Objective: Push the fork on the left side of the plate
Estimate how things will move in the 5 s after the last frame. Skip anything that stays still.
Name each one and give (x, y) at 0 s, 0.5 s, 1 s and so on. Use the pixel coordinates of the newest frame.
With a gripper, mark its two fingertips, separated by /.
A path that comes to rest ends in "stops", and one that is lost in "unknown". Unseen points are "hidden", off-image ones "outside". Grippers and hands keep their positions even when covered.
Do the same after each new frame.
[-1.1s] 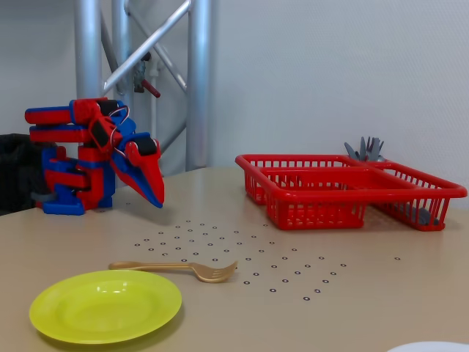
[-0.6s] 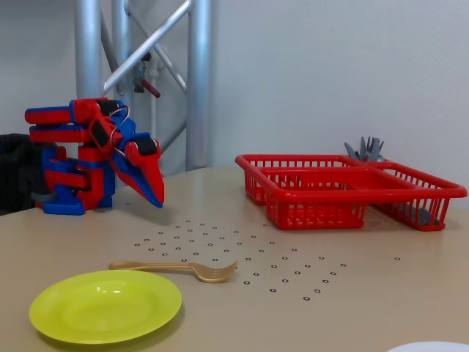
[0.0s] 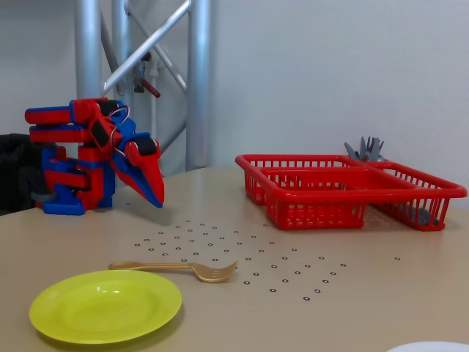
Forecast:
gold plastic fork: (179, 269) (179, 269) (179, 269) (179, 269) (179, 269) (179, 269) (179, 269) (178, 270) (174, 274) (170, 278) (168, 279)
gripper: (166, 211)/(166, 211) (166, 211)/(166, 211) (169, 210)/(169, 210) (176, 201)/(176, 201) (199, 211)/(199, 211) (205, 242)/(205, 242) (219, 256)/(219, 256) (218, 265)/(218, 265) (214, 274)/(214, 274) (209, 278)/(209, 278) (208, 278)/(208, 278)

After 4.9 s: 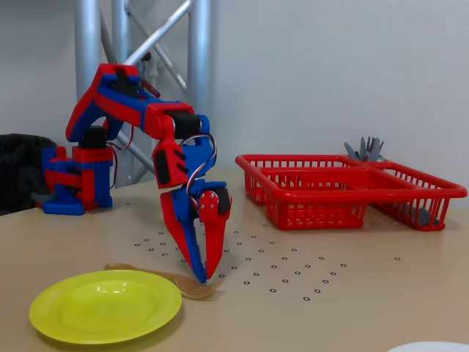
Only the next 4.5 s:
gripper: (207, 278)/(207, 278) (250, 201)/(250, 201) (221, 139)/(221, 139) (183, 176)/(183, 176) (192, 177)/(192, 177) (177, 202)/(177, 202) (166, 210)/(166, 210) stops

